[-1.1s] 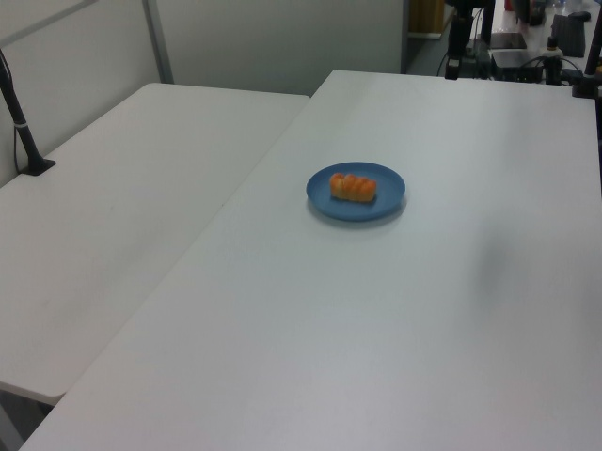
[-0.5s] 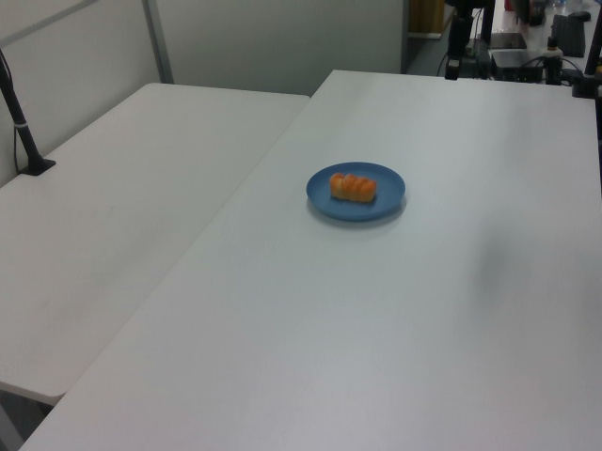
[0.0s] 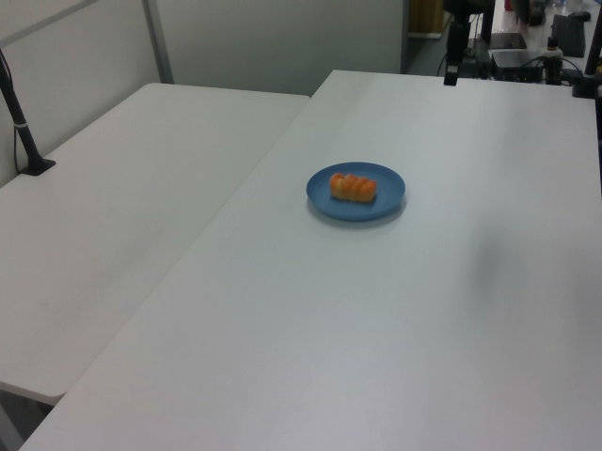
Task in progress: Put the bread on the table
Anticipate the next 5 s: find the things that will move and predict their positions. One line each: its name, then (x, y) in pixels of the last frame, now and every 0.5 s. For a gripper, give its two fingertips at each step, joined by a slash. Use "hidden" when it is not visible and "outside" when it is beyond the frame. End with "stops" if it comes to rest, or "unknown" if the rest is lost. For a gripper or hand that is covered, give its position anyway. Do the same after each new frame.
orange bread loaf: (353, 188) (353, 188) (353, 188) (353, 188) (353, 188) (353, 188) (352, 187) (349, 172) (366, 142) (407, 120) (457, 136)
gripper: (452, 72)/(449, 86) (430, 90)/(425, 105) (385, 103)/(377, 120) (366, 139)/(356, 159) (363, 165)/(354, 186) (364, 180)/(356, 199) (361, 187)/(356, 197) (356, 177)/(352, 186) (373, 136)/(369, 145) (422, 118)/(420, 127) (464, 128)/(464, 137)

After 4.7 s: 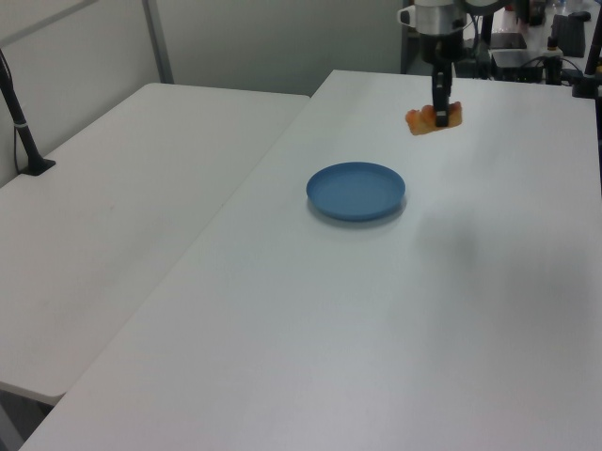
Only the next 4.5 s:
orange bread loaf: (435, 118) (478, 153) (482, 188) (484, 214) (487, 220) stops
gripper: (444, 117)/(442, 126) (486, 149)/(487, 158) (496, 191)/(498, 201) (491, 211)/(493, 222) (494, 217)/(497, 233) (494, 203)/(493, 226) (473, 133)/(464, 155) (467, 75)/(454, 92) (451, 66)/(441, 82) (443, 67)/(436, 82)

